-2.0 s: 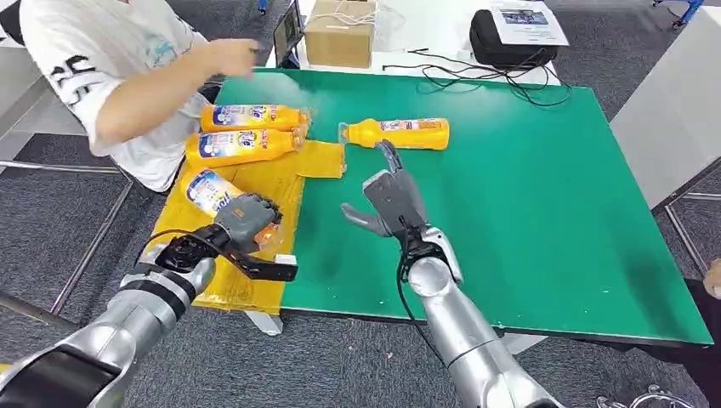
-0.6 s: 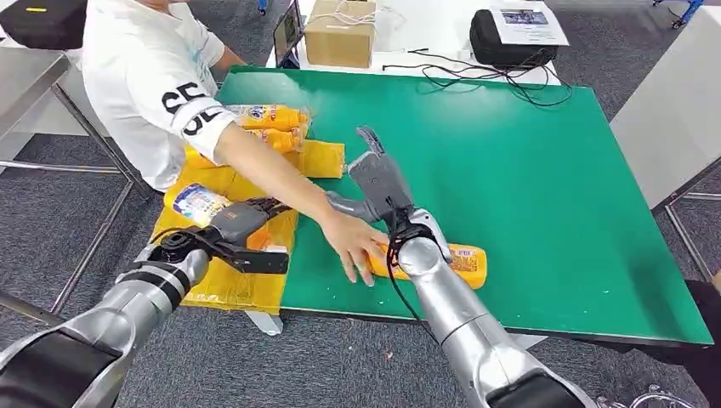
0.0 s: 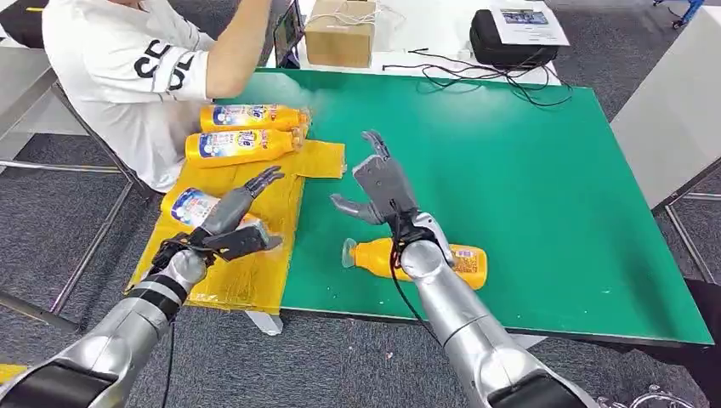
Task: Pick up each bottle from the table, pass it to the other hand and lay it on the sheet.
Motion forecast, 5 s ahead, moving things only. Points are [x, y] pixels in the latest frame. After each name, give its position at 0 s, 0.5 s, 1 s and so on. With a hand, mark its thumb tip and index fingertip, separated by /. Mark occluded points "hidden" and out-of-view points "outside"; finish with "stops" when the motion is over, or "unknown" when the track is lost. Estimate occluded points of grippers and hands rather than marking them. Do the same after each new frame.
orange detergent bottle: [219, 218] [220, 218] [220, 221] [220, 221] [225, 206] [231, 192] [234, 178] stops
orange detergent bottle: [419, 261] [419, 261] [419, 261] [419, 261] [425, 258] [430, 255] [435, 252] [435, 252] [434, 250] [429, 240] [402, 217]
left robot hand: [279, 240]/[284, 174] [276, 224]/[257, 149] [250, 192]/[220, 142] [252, 190]/[221, 144] [250, 196]/[221, 151] [248, 201]/[221, 157] [246, 206]/[221, 163] [241, 210]/[216, 166] [240, 214]/[217, 169] [249, 217]/[224, 170] [265, 219]/[240, 169]
right robot hand: [331, 196]/[364, 133] [335, 202]/[367, 139] [340, 258]/[364, 196] [344, 260]/[380, 210] [360, 260]/[393, 213] [377, 260]/[407, 216] [391, 259]/[420, 219] [408, 264]/[435, 220] [420, 265]/[443, 221] [427, 258]/[445, 220] [410, 242]/[425, 205]
human hand on the left: outside outside outside outside outside outside [211, 151]/[214, 168] [157, 54]/[180, 56] outside outside outside

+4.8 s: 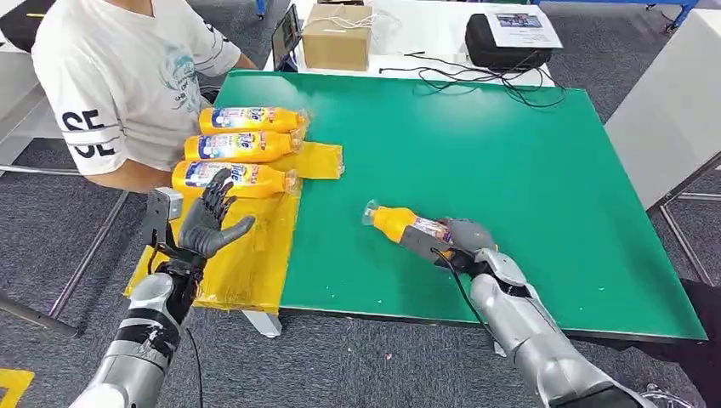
orange detergent bottle: [426, 234] [367, 190] [331, 174] [305, 167] [297, 177] [293, 194] [290, 202] [283, 199] [255, 190] [227, 181] [204, 187]
left robot hand: [254, 219]/[229, 170] [283, 220]/[256, 168] [305, 219]/[286, 171] [317, 220]/[306, 171] [317, 215]/[311, 163] [318, 210]/[313, 157] [311, 214]/[306, 165] [302, 213]/[294, 172] [281, 209]/[268, 164] [259, 204]/[241, 156] [229, 213]/[231, 168]
right robot hand: [430, 255]/[446, 220] [380, 223]/[393, 184] [349, 215]/[359, 167] [327, 214]/[335, 160] [317, 225]/[326, 173] [309, 237]/[318, 188] [305, 248]/[312, 192] [310, 257]/[318, 186] [328, 238]/[353, 171] [347, 219]/[387, 156] [353, 213]/[395, 150]

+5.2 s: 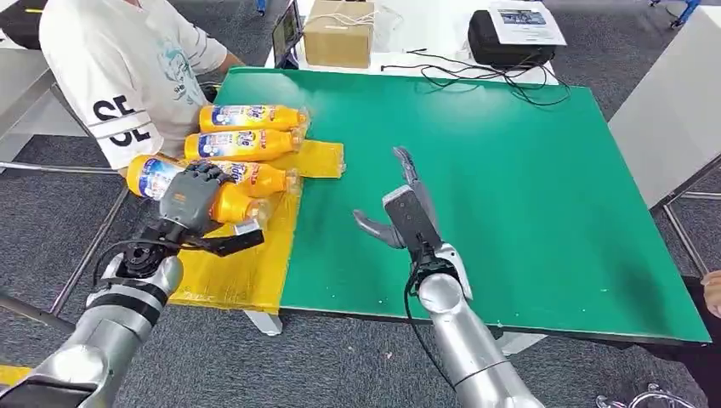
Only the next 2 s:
orange detergent bottle: [195, 190] [198, 204] [202, 217] [202, 221] [206, 222]
left robot hand: [216, 219]/[229, 175] [217, 229]/[236, 190] [218, 239]/[244, 205] [221, 241]/[248, 206] [227, 237]/[239, 180]
right robot hand: [355, 212]/[395, 149] [348, 210]/[387, 146] [342, 209]/[378, 143] [338, 208]/[375, 141] [344, 209]/[380, 144]
human hand on the right: [704, 280]/[706, 294] [694, 277]/[698, 295] [684, 274]/[689, 295] [704, 268]/[703, 296] outside

